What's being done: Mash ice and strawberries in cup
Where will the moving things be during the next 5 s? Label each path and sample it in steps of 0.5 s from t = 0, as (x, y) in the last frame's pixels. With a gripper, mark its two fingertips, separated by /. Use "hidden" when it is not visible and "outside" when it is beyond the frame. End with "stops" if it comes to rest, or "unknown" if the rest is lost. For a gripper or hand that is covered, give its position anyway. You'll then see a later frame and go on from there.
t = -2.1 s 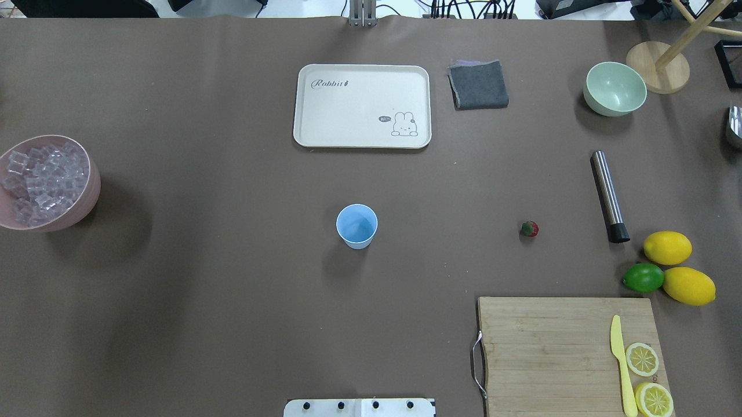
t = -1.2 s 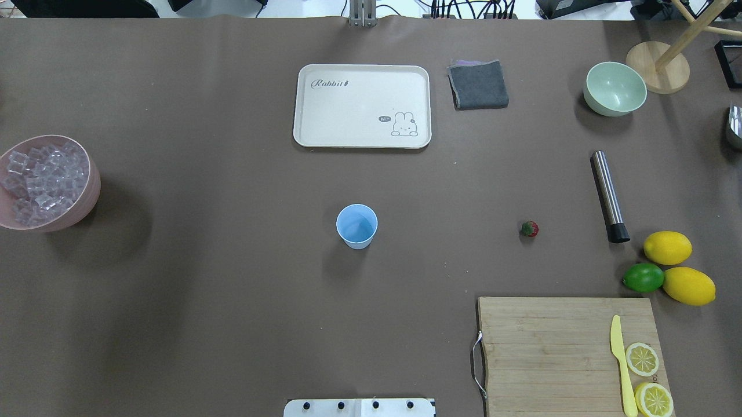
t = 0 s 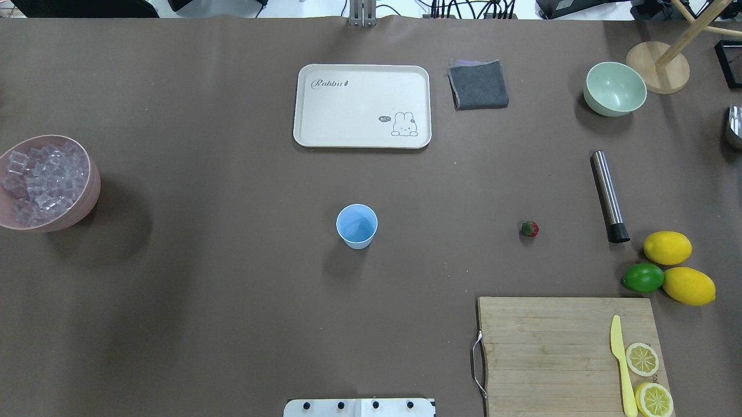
robot's left gripper: outside outside outside outside outside/(18, 169) (4, 145)/(43, 168) (15, 143)/(52, 166) (23, 150)/(60, 172) (26, 154)/(61, 174) (28, 158)/(59, 176) (36, 162)/(55, 173)

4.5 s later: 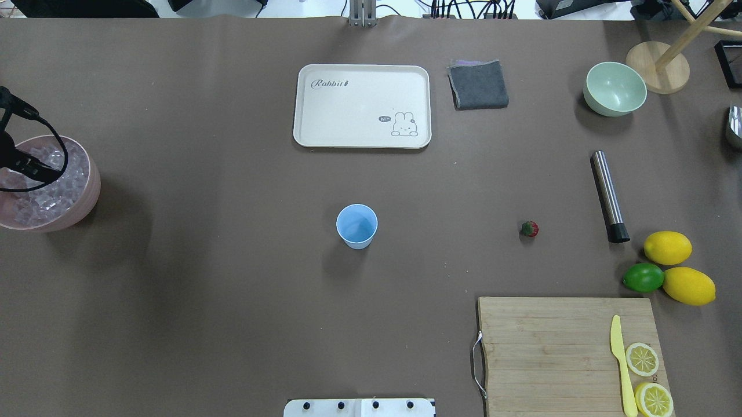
clear ice cube: (51, 176) (49, 177) (48, 176) (49, 170) (90, 155) (174, 165) (250, 186) (316, 206) (343, 217) (354, 218) (358, 224)
robot's left gripper: (28, 158)/(59, 176) (37, 162)/(55, 173) (39, 164)/(52, 171) (40, 158)/(53, 166) (72, 144)/(87, 149) (170, 156)/(184, 158) (265, 184)/(279, 185) (315, 198)/(330, 199) (332, 210)/(347, 211) (344, 212)/(359, 212) (346, 210)/(362, 211)

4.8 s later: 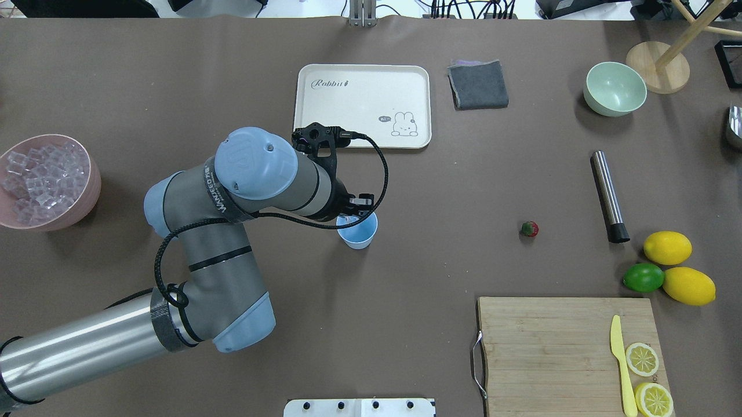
robot's left gripper: (347, 212)/(362, 212) (324, 201)/(362, 202) (242, 175)/(284, 180) (136, 180)/(178, 179) (62, 193)/(107, 187) (45, 200)/(89, 193) (25, 198)/(68, 192) (25, 199)/(64, 193) stops

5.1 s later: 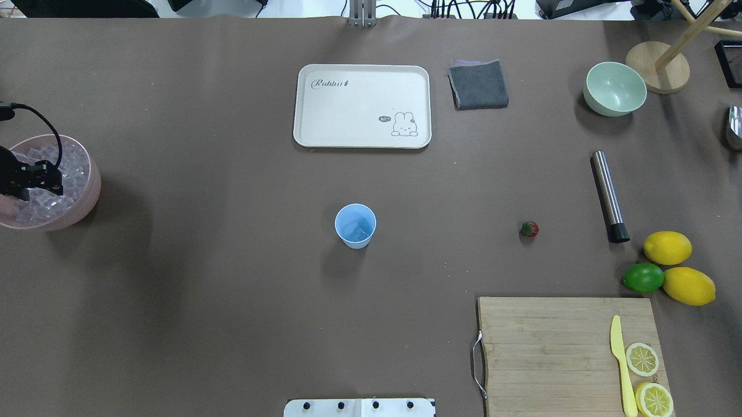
clear ice cube: (48, 200) (45, 199) (43, 200) (64, 185) (93, 167) (121, 149) (231, 177) (315, 199) (345, 210) (352, 217) (351, 228)
robot's left gripper: (30, 195)/(62, 191) (32, 198)/(59, 194) (34, 200)/(54, 197) (42, 197)/(59, 194) (46, 177)/(63, 174) (98, 143)/(115, 140) (223, 171)/(239, 169) (317, 198)/(334, 197) (339, 206)/(355, 205) (341, 213)/(357, 212) (336, 213)/(365, 212)

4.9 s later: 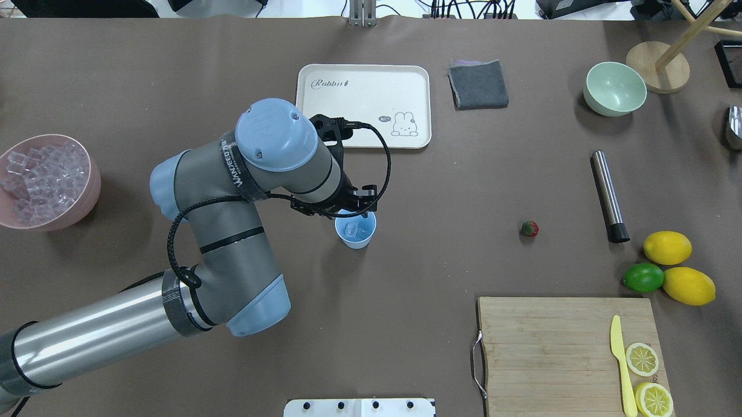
robot's left gripper: (337, 214)/(363, 212) (288, 189)/(333, 185) (152, 157)/(198, 165) (41, 160)/(90, 168) (16, 178)/(65, 172) (9, 189)/(56, 179) (10, 191)/(54, 181) (12, 191)/(54, 182) (22, 189)/(52, 183) (30, 185)/(43, 182) (30, 183)/(43, 180)

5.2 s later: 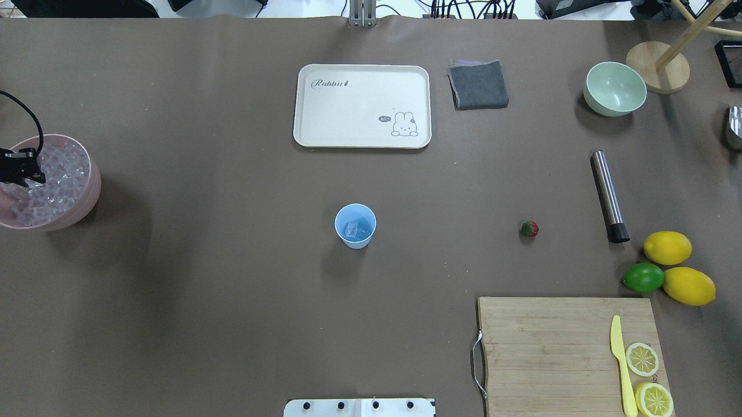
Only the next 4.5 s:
clear ice cube: (34, 182) (40, 180) (50, 177) (81, 185) (144, 185) (234, 202) (287, 212) (330, 220) (352, 223) (358, 227)
robot's left gripper: (31, 182)/(44, 179) (38, 180)/(51, 177) (46, 175)/(59, 172) (80, 184)/(93, 181) (144, 185)/(156, 184) (237, 201)/(250, 200) (300, 209)/(313, 208) (326, 218)/(339, 217) (349, 221)/(362, 220) (349, 221)/(366, 220)

